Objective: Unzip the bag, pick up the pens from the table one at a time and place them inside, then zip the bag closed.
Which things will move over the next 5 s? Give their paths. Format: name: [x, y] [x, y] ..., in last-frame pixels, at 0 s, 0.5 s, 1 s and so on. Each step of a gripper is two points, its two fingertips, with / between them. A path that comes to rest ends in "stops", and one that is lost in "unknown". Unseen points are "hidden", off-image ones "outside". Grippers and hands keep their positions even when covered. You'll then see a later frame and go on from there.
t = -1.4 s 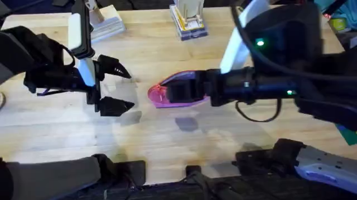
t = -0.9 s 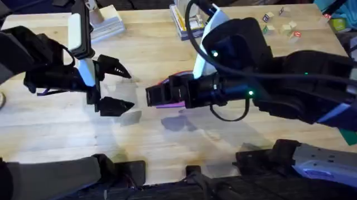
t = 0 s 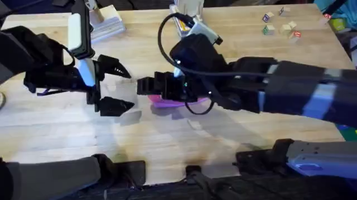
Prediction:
robot's left gripper: [131, 76]/[135, 100] [131, 76]/[135, 100] [131, 76]/[135, 100] [131, 75]/[136, 100] [134, 68]/[140, 93] [153, 67]/[155, 93] [162, 72]/[163, 93] [163, 82]/[163, 82] [164, 81]/[164, 81] stops
robot's right gripper: [144, 91]/[166, 94] [155, 86]/[162, 87] [156, 87]/[156, 87] [153, 86]/[153, 86] [154, 81]/[154, 81] [154, 80]/[154, 80] [154, 80]/[154, 80] [156, 77]/[157, 77] [176, 73]/[176, 73] [196, 70]/[196, 70] [218, 68]/[218, 68]

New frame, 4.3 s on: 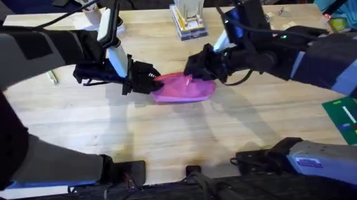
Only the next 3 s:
robot's left gripper: [164, 81]/[164, 81] [165, 81]/[165, 81] [166, 81]/[166, 81] [167, 82]/[167, 82] [162, 82]/[162, 82] [162, 71]/[164, 94] [161, 67]/[163, 91]
robot's right gripper: [188, 72]/[188, 72] [208, 67]/[209, 67] [223, 73]/[223, 73] [225, 77]/[225, 77] [238, 55]/[262, 65] [252, 42]/[279, 52] [256, 46]/[287, 48]

